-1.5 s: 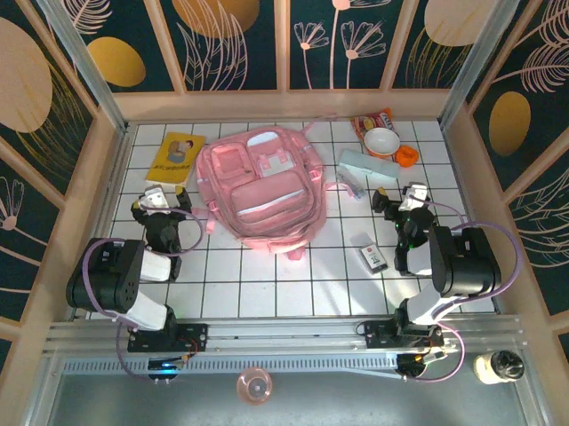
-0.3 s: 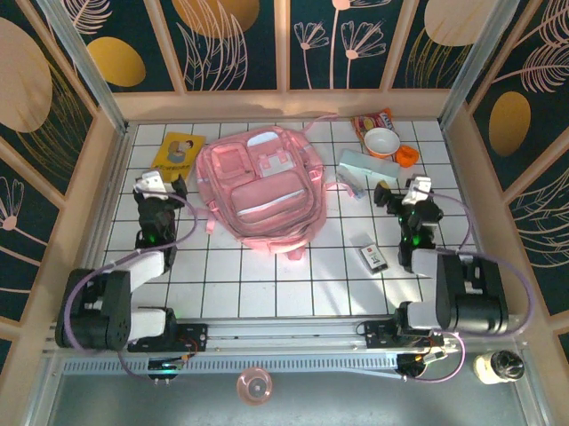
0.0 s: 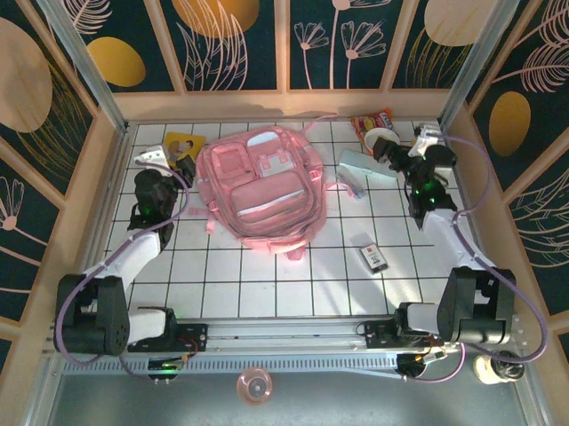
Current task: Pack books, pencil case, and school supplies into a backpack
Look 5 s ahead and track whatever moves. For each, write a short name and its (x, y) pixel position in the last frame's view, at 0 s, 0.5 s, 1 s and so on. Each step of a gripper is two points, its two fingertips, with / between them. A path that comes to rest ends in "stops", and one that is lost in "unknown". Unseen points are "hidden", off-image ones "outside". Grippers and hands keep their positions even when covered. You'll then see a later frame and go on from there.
pink backpack: (262, 188) (260, 198) (258, 208) (258, 210) (258, 210) (258, 210) (258, 210) (255, 205) (253, 205) (250, 201) (249, 201)
robot's left gripper: (169, 158)/(186, 154) (218, 195)/(225, 192) (211, 210)/(220, 207) (223, 180)/(235, 188) (265, 222)/(269, 241) (272, 223)/(275, 244) (268, 219)/(273, 241) (268, 230)/(269, 234) (253, 208)/(253, 208) (239, 191)/(239, 191) (239, 191)/(240, 192)
robot's right gripper: (381, 139)/(411, 141) (294, 199)/(317, 201) (283, 229)/(305, 231) (320, 195)/(341, 200) (322, 201)/(343, 206) (320, 201)/(340, 205) (320, 201)/(340, 206) (320, 202)/(340, 207) (322, 209)/(339, 201) (322, 209)/(331, 193) (312, 197)/(315, 187)

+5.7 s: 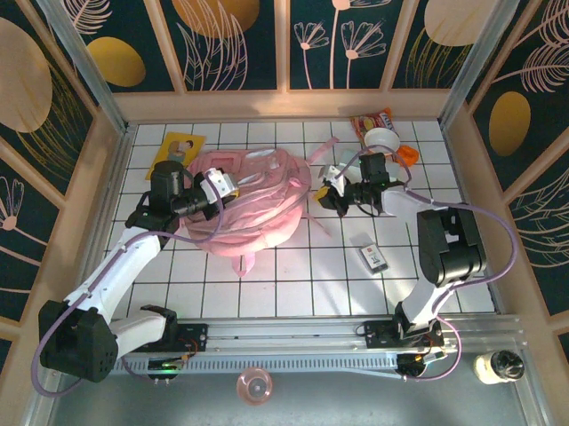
pink backpack: (247, 201) (245, 198) (246, 201) (246, 201) (246, 201) (247, 201) (247, 200) (242, 193) (240, 184) (247, 174) (257, 177)
yellow book: (176, 159) (173, 157) (173, 157) (173, 157) (173, 157) (173, 157) (173, 157) (169, 155) stops
robot's left gripper: (235, 185)/(235, 185) (234, 183)/(235, 183) (237, 188)/(237, 188) (238, 189)/(238, 189) (236, 186)/(236, 187) (238, 187)/(239, 188) (239, 187)/(239, 187) (241, 179)/(241, 180) (248, 172)/(248, 172) (260, 148)/(261, 148) (261, 151)/(262, 151)
robot's right gripper: (315, 198)/(315, 198) (306, 203)/(306, 203) (315, 199)/(321, 186) (305, 206)/(307, 195) (306, 197)/(306, 197) (304, 200)/(305, 199) (302, 199)/(302, 199) (296, 203)/(296, 203) (289, 206)/(289, 206) (275, 202)/(275, 202) (297, 184)/(310, 190)

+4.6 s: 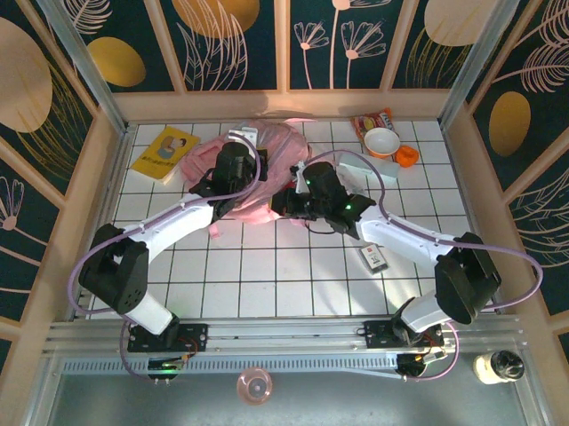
pink backpack: (249, 172) (259, 178) (263, 185) (259, 188) (254, 185) (254, 185) (260, 185) (262, 188) stops
robot's left gripper: (261, 148)/(262, 148) (259, 151)/(260, 151) (269, 165)/(269, 166) (243, 159)/(255, 167) (254, 217)/(265, 222) (251, 215)/(264, 218) (245, 214)/(256, 215) (249, 218)/(249, 218) (258, 229)/(258, 229) (247, 228)/(252, 229) (245, 222)/(255, 222)
robot's right gripper: (271, 203)/(271, 203) (305, 181)/(318, 189) (287, 179)/(296, 188) (278, 180)/(279, 180) (269, 176)/(270, 176) (268, 181)/(268, 182) (273, 168)/(274, 169) (271, 166)/(272, 166) (263, 183)/(269, 189) (267, 185)/(267, 186) (269, 177)/(270, 177)

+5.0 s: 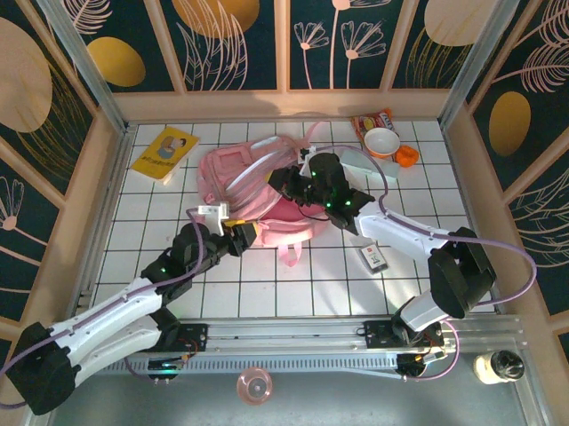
pink backpack: (264, 190) (264, 190) (264, 190) (271, 189) (278, 188) (283, 187) (283, 189) (283, 191) (283, 191) (284, 189) (282, 194)
robot's left gripper: (245, 222)/(255, 223) (253, 228)/(263, 222) (256, 227)/(262, 223) (255, 228)/(263, 224) (253, 225)/(262, 222) (234, 240)/(245, 237) (237, 220)/(254, 229) (260, 224)/(275, 239) (265, 222)/(272, 229) (255, 219)/(255, 219) (220, 206)/(220, 206)
robot's right gripper: (269, 177)/(270, 177) (269, 177)/(269, 177) (268, 180)/(269, 180) (270, 180)/(271, 181) (275, 174)/(276, 175) (284, 151)/(285, 152) (281, 153)/(281, 154) (279, 156)/(279, 156) (278, 156)/(279, 156) (284, 157)/(285, 158) (291, 141)/(292, 141)

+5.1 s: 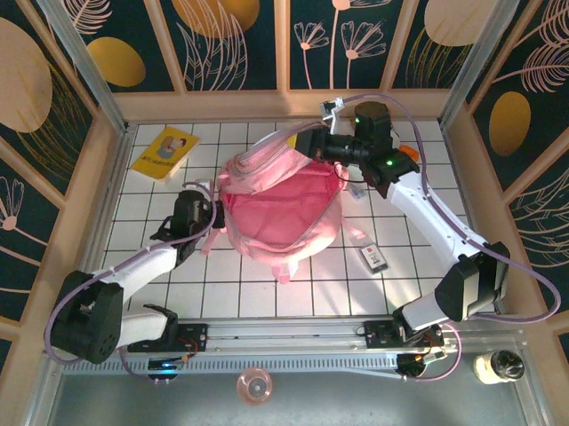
pink backpack: (281, 195) (271, 195) (268, 192) (264, 189) (263, 187) (268, 184) (289, 172) (294, 170) stops
yellow book: (165, 154) (165, 154) (165, 154) (165, 154) (164, 161) (166, 190) (176, 206) (179, 209) (182, 210) (188, 212) (187, 212)
robot's left gripper: (218, 202)/(219, 202) (181, 163)/(201, 160) (157, 152)/(177, 145) (152, 150)/(165, 144) (155, 161)/(163, 159) (157, 192)/(164, 190) (168, 208)/(184, 203) (147, 210)/(170, 200) (155, 208)/(173, 200) (152, 207)/(170, 199) (161, 221)/(177, 213)
robot's right gripper: (291, 141)/(291, 141) (270, 150)/(271, 150) (283, 188)/(295, 193) (300, 215)/(314, 219) (236, 187)/(249, 187) (210, 202)/(221, 201) (243, 186)/(254, 188) (205, 198)/(216, 198) (208, 209)/(218, 210) (209, 208)/(221, 207) (204, 217)/(216, 216)

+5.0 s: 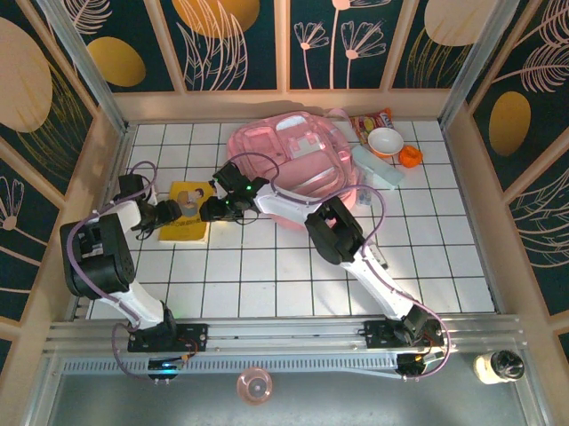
yellow book: (187, 212) (191, 215) (190, 214) (193, 208) (193, 208) (187, 179) (244, 168) (294, 161) (310, 166) (310, 175) (294, 206)
robot's left gripper: (161, 221)/(177, 213) (157, 216)/(174, 207) (168, 220)/(178, 213) (169, 205)/(178, 199) (181, 216)/(186, 211) (176, 189)/(179, 188) (241, 166)/(243, 168) (275, 170)/(275, 173) (288, 174)/(288, 178) (278, 157)/(289, 177) (256, 162)/(269, 194)
robot's right gripper: (204, 217)/(216, 216) (206, 218)/(217, 216) (211, 217)/(214, 216) (214, 215)/(216, 215) (213, 214)/(215, 214) (216, 188)/(227, 187) (283, 162)/(295, 158) (312, 176)/(333, 161) (313, 183)/(325, 165) (325, 186)/(327, 183) (316, 220)/(317, 216)

